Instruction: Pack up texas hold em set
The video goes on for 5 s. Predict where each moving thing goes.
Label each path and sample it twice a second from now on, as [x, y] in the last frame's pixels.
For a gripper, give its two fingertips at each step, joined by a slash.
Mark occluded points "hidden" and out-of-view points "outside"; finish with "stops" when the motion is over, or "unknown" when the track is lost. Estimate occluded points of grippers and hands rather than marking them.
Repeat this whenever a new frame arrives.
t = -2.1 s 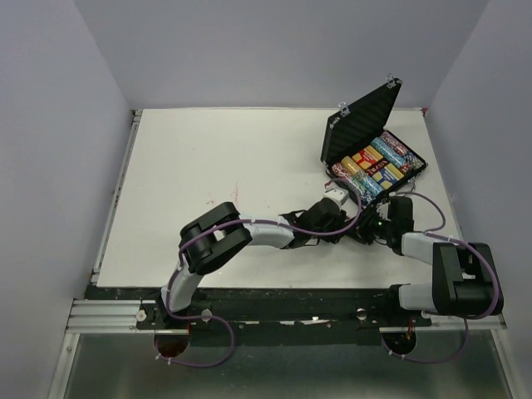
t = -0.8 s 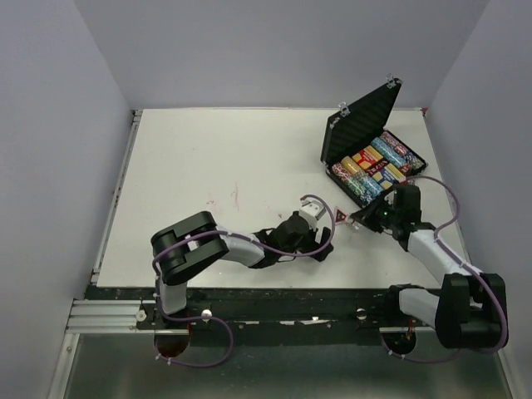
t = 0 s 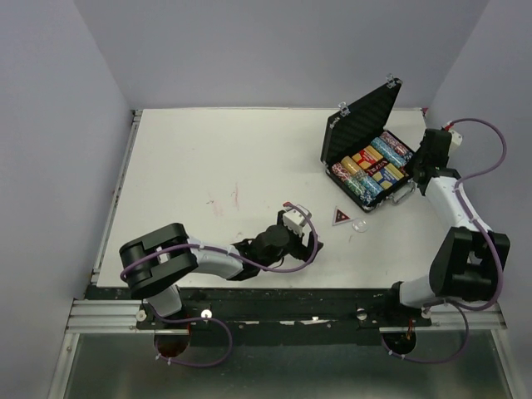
robot's left gripper: [303, 229]/[323, 243] [303, 229]/[323, 244] [305, 229]/[324, 244] [307, 230]/[326, 245] [304, 230]/[323, 245] [289, 224]/[311, 238] [285, 227]/[306, 240] stops
robot's right gripper: [413, 167]/[413, 167] [419, 160]/[419, 160] [414, 168]/[414, 168] [412, 166]/[415, 168] [412, 161]/[418, 164] [360, 171]/[375, 176] [335, 202]/[355, 206] [335, 211]/[356, 216] [331, 214]/[352, 218] [333, 217]/[354, 221] [336, 217]/[353, 221]

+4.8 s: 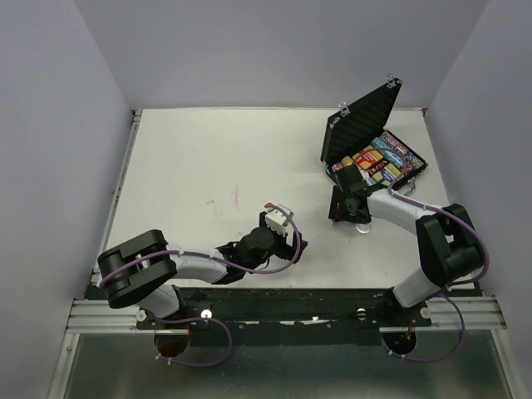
red and black triangular button: [341, 217] [341, 217] [341, 217] [341, 217] [341, 217] [350, 188] [371, 162] [367, 153] stops
robot's right gripper: [335, 217]/[354, 221] [335, 216]/[356, 220] [334, 213]/[354, 216] [333, 213]/[354, 217] [335, 214]/[352, 217] [344, 186]/[362, 188] [370, 155]/[385, 163] [364, 145]/[376, 155] [364, 148]/[376, 158] stops

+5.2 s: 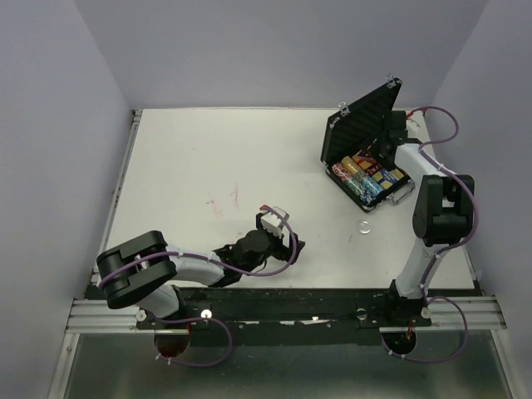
clear round dealer button: [363, 227] [363, 227] [363, 227] [363, 227] [363, 227] [363, 227] [370, 209] [381, 182] [389, 170] stops
robot's right gripper: [366, 150]/[381, 163] [371, 171]/[390, 182] [364, 218]/[384, 228] [357, 224]/[377, 232] [356, 223]/[374, 229] [358, 223]/[372, 228] [359, 221]/[372, 226] [365, 186]/[378, 190] [385, 169]/[397, 174] [383, 173]/[395, 178] [382, 172]/[397, 178]

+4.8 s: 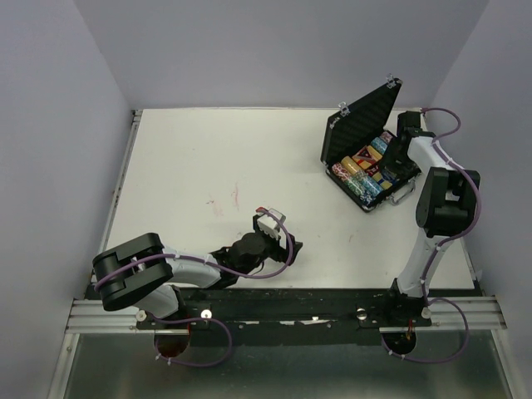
black poker case: [373, 148] [373, 148] [373, 148] [373, 148] [374, 150] [377, 162] [378, 168] stops
robot's right gripper: [383, 172]/[395, 177] [380, 171]/[399, 179] [383, 118]/[401, 129] [343, 84]/[358, 89] [338, 90]/[355, 95] [352, 114]/[371, 120] [377, 136]/[395, 144] [378, 192]/[387, 196] [382, 194]/[386, 196] [384, 201]/[387, 202] [384, 205]/[386, 206]

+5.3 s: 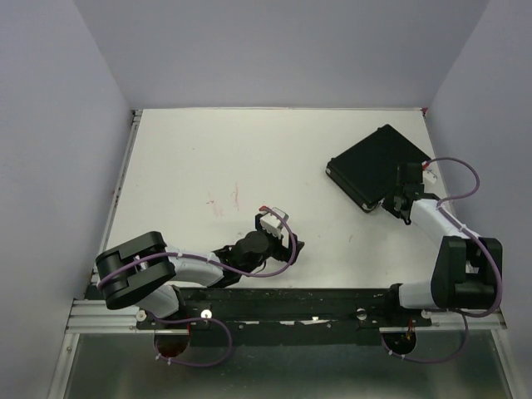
robot's right gripper: [390, 207]/[391, 209] [385, 209]/[387, 210] [395, 203]/[399, 206] [419, 171]/[423, 174] [436, 166]/[437, 168] [429, 166]/[430, 167] [426, 172]/[427, 173] stops

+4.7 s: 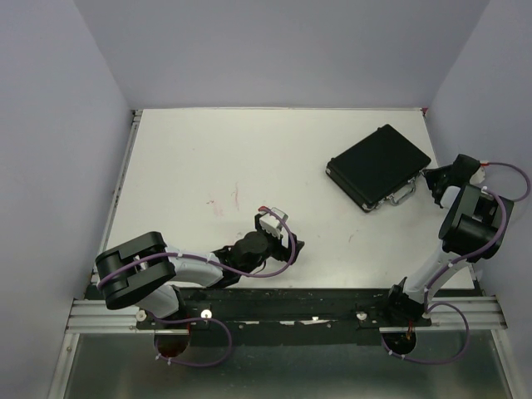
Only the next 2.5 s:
robot's left gripper: [282, 229]/[304, 242] [282, 229]/[303, 242] [282, 229]/[303, 242] [282, 229]/[303, 242] [248, 197]/[272, 201] [192, 157]/[220, 154]
robot's right gripper: [424, 173]/[424, 174] [423, 174]/[423, 175] [417, 186]/[417, 188] [430, 176]/[431, 180] [426, 164]/[432, 170] [402, 153]/[410, 157]

